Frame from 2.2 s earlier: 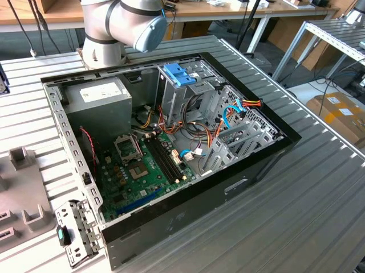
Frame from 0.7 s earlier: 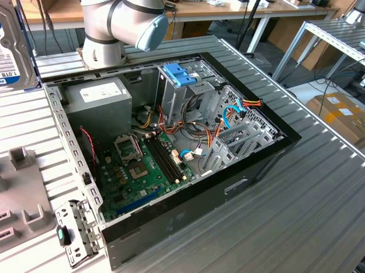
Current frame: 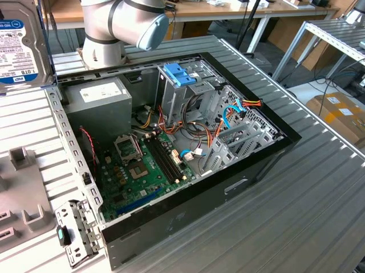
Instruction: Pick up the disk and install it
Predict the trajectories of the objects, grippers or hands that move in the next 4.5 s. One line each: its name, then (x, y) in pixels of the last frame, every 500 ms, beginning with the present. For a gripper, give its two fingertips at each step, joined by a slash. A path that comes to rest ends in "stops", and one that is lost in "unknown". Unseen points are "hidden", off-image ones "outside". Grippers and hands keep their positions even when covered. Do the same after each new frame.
hard disk in blue caddy: (5, 43) (15, 42) (24, 42) (33, 41) (40, 41) (47, 40) (55, 40) (62, 39) (64, 38) (65, 38)
gripper: outside (3, 16)/(6, 24) (16, 15)/(20, 24) (26, 15)/(30, 23) (34, 15)/(38, 23) (41, 14)/(45, 22) (49, 14)/(53, 22) (58, 14)/(63, 21) stops

